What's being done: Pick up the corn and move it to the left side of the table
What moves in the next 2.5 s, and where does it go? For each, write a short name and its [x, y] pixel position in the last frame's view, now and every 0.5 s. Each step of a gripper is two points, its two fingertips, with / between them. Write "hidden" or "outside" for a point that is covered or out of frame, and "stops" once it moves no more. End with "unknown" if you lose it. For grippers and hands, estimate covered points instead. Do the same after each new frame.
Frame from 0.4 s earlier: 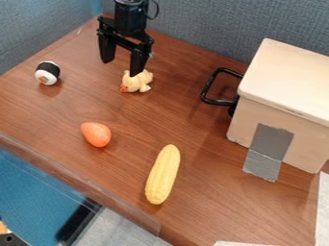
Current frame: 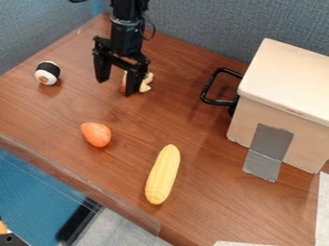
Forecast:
yellow corn cob: [163, 174] [163, 174] [168, 178] [147, 142] [127, 105] [111, 76]
black robot gripper: [102, 81]/[129, 95] [112, 105]/[142, 123] [133, 155]/[166, 178] [117, 132]/[146, 150] [100, 109]/[127, 122] [87, 91]/[111, 99]

